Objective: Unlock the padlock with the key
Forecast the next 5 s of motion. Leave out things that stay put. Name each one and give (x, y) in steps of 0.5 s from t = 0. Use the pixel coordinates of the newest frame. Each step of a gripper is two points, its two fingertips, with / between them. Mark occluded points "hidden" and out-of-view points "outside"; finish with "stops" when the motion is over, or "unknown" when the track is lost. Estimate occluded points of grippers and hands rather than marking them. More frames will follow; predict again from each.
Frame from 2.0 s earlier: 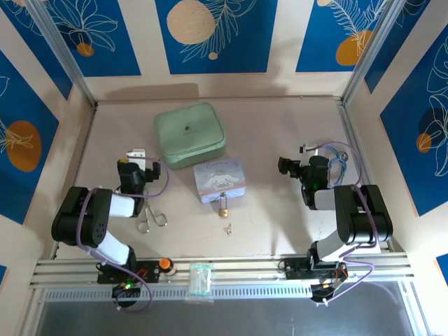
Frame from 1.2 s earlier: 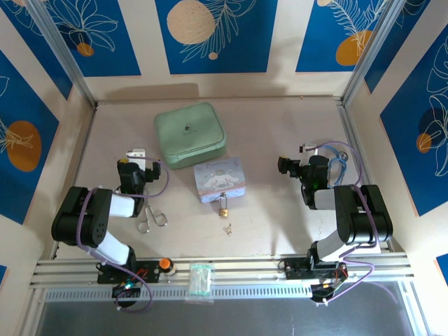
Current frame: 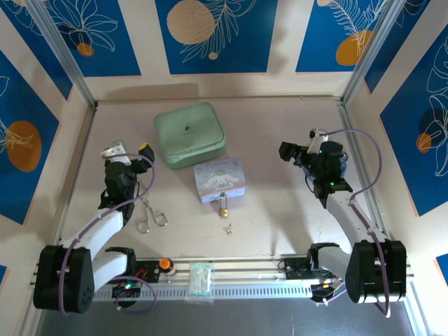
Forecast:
small metal key: (228, 229) (228, 229) (228, 229) hidden hidden hidden hidden (216, 224) (216, 224) hidden hidden
robot's left gripper: (120, 153)/(144, 145) (152, 165)/(171, 158) (182, 194)/(203, 190) (179, 202)/(199, 197) (177, 205)/(198, 199) (176, 205)/(197, 200) (191, 207)/(204, 200) (197, 208)/(209, 202) (185, 207)/(199, 202) stops
robot's right gripper: (285, 143)/(307, 146) (262, 173)/(282, 177) (237, 220)/(254, 218) (226, 233)/(238, 231) (229, 233)/(236, 231) (234, 230)/(235, 230) (235, 231)/(235, 231) (233, 225)/(234, 225) (207, 221)/(219, 218) (216, 221)/(228, 219) (235, 231)/(246, 228)

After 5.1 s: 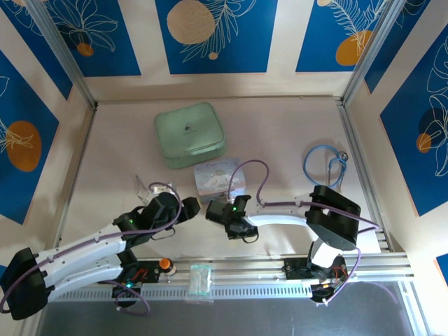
robot's left gripper: (183, 209)/(197, 203) (185, 209)/(198, 203) (185, 208)/(198, 203) (185, 208)/(198, 202) (186, 208)/(199, 202) (187, 207)/(200, 201) (187, 208)/(200, 202) (188, 207)/(202, 201) (189, 208)/(202, 201) (198, 206)/(208, 199) (220, 213)/(226, 198)
robot's right gripper: (237, 231)/(248, 229) (235, 233)/(245, 232) (231, 230)/(240, 230) (232, 230)/(239, 230) (242, 233)/(249, 233) (250, 231)/(260, 231) (243, 225)/(253, 224) (245, 228)/(252, 226) (249, 228)/(250, 228) (250, 227)/(251, 227) (241, 210)/(241, 210)

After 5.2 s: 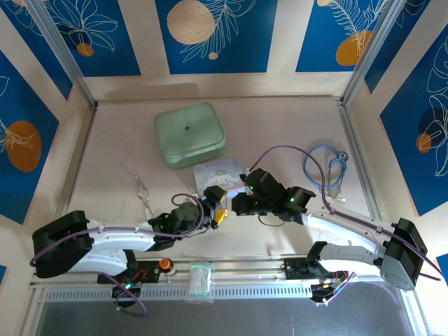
small metal key: hidden hidden hidden hidden (215, 186) (215, 180) (215, 179) (219, 189) (230, 198) (240, 207) (244, 211)
robot's left gripper: (223, 210)/(226, 192) (222, 205)/(220, 188) (217, 200)/(216, 195) (215, 198)/(215, 198) (212, 182)/(212, 182) (214, 173)/(214, 173) (215, 172)/(215, 172) (208, 176)/(215, 171) (207, 194)/(226, 191) (208, 209)/(224, 208) (216, 206)/(230, 207)
robot's right gripper: (234, 204)/(234, 204) (218, 202)/(219, 202) (218, 201)/(219, 201) (220, 201)/(220, 201) (221, 193)/(230, 198) (214, 184)/(217, 187) (215, 183)/(215, 183) (219, 187)/(219, 187) (234, 197)/(234, 197) (244, 207)/(244, 207) (248, 210)/(248, 210)

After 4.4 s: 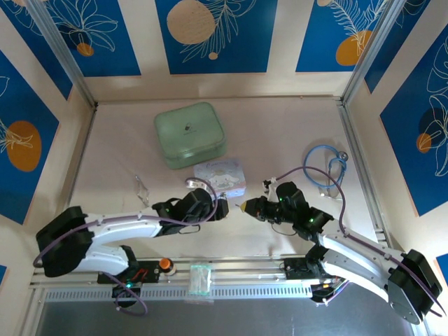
small metal key: (239, 206) (243, 210) (246, 214) (247, 217) (242, 214) (237, 214) (235, 211) stops
robot's left gripper: (208, 207)/(225, 206) (215, 207)/(229, 207) (219, 207)/(230, 207) (223, 207)/(228, 207) (227, 206)/(229, 205) (226, 204)/(226, 203) (224, 203)/(224, 202) stops
robot's right gripper: (243, 206)/(244, 206) (247, 211)/(248, 211) (251, 214)/(251, 214) (251, 216)/(252, 216) (247, 213)/(247, 213) (241, 213)/(241, 213) (239, 210)/(239, 210) stops

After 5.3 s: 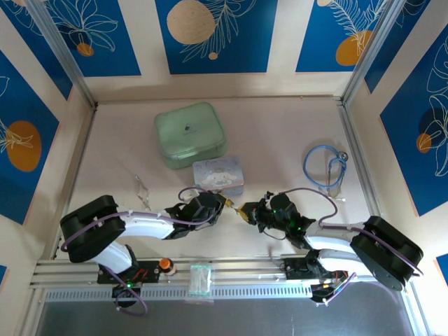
small metal key: (235, 209) (237, 207) (238, 207) (238, 207) (238, 207) (239, 208) (239, 209) (241, 206) (244, 205) stops
robot's right gripper: (240, 208)/(240, 208) (242, 205)/(242, 205) (242, 205)/(242, 206) (243, 206)/(243, 206) (243, 206)/(243, 206) (244, 205)/(244, 205) (243, 205)/(243, 205) (246, 204)/(246, 204) (249, 202)/(249, 202) stops

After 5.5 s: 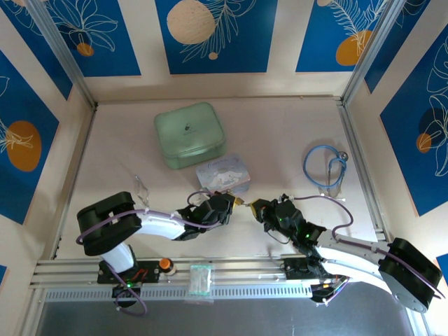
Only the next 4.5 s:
small metal key: (248, 205) (251, 210) (253, 210) (242, 206) (233, 200) (226, 201) (226, 201) (228, 186) (219, 188) (221, 184)
robot's left gripper: (234, 198)/(234, 198) (233, 201)/(234, 200) (227, 210)/(229, 205) (217, 213)/(224, 202) (221, 205)/(225, 194) (222, 201)/(223, 196) (220, 199)/(220, 199) (218, 185)/(218, 185) (220, 175)/(220, 175) (220, 174)/(220, 174)
robot's right gripper: (253, 203)/(253, 203) (257, 209)/(257, 210) (259, 208)/(259, 208) (249, 203)/(249, 203) (236, 199)/(236, 199) (230, 199)/(230, 199) (230, 200)/(230, 200) (231, 184)/(237, 189) (221, 187)/(222, 186) (223, 182)/(223, 181)

